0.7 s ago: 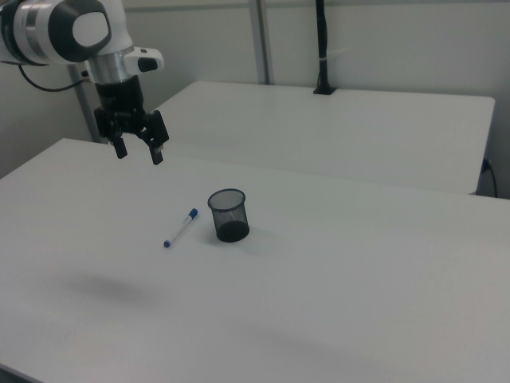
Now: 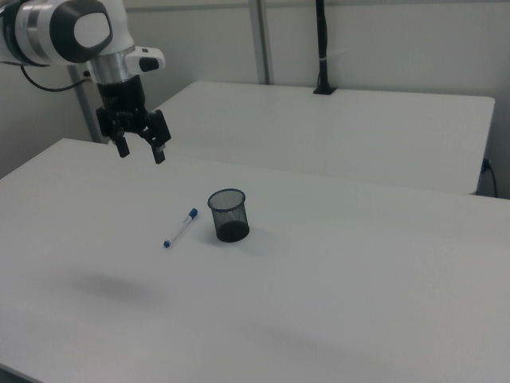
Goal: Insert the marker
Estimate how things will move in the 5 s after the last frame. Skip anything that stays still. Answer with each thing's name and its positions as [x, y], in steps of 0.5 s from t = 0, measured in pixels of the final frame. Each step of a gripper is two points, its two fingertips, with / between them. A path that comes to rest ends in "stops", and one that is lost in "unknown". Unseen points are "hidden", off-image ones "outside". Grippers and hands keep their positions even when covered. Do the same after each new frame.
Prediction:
white marker with blue cap: [181, 228] [181, 228] [181, 228] [181, 228] [181, 228] [181, 228] [180, 228] [179, 224] [199, 197] [218, 171] [227, 168]
gripper: [160, 161]/[128, 156] [176, 172]/[145, 167] [188, 194]/[158, 193] [193, 207]/[171, 203] [194, 213]/[180, 210] [194, 214]/[184, 212] [195, 217]/[185, 215] [193, 214]/[189, 213] [202, 154]/[198, 153] [231, 145]/[227, 143] [250, 158]/[246, 156]

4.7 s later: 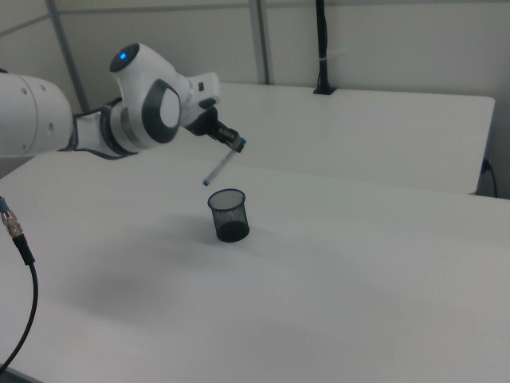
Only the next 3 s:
white marker with blue cap: [225, 162] [228, 171] [231, 180] [233, 195] [232, 209] stops
gripper: [241, 148]/[236, 147] [249, 164]/[245, 162] [248, 169]/[244, 167] [252, 170]/[237, 164] [235, 162]/[211, 154] [189, 159]/[166, 154] [163, 162]/[132, 158]

